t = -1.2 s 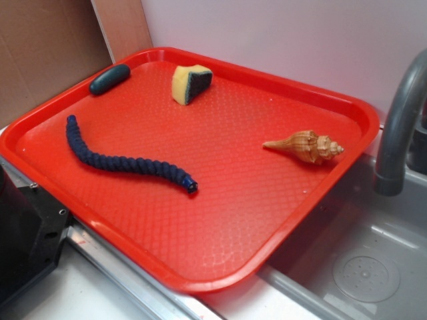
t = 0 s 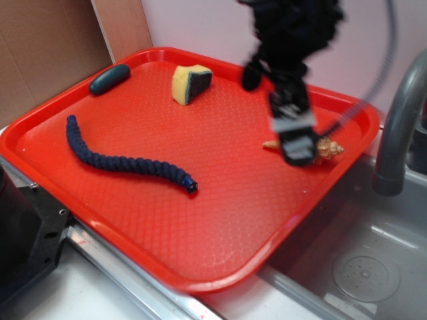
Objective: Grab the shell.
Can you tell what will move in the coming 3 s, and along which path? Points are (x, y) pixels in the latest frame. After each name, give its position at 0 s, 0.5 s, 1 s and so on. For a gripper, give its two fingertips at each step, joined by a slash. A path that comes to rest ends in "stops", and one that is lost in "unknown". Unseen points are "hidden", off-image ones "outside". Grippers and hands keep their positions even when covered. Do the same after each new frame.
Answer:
tan spiral seashell: (307, 147) (307, 147) (307, 147) (307, 147) (307, 147) (301, 146) (283, 143)
robot's right gripper: (315, 114)/(321, 157) (363, 159)/(356, 204) (273, 73)/(257, 111) (283, 97)/(266, 131) (308, 135)/(292, 170) (322, 151)/(311, 182) (251, 107)/(246, 132)

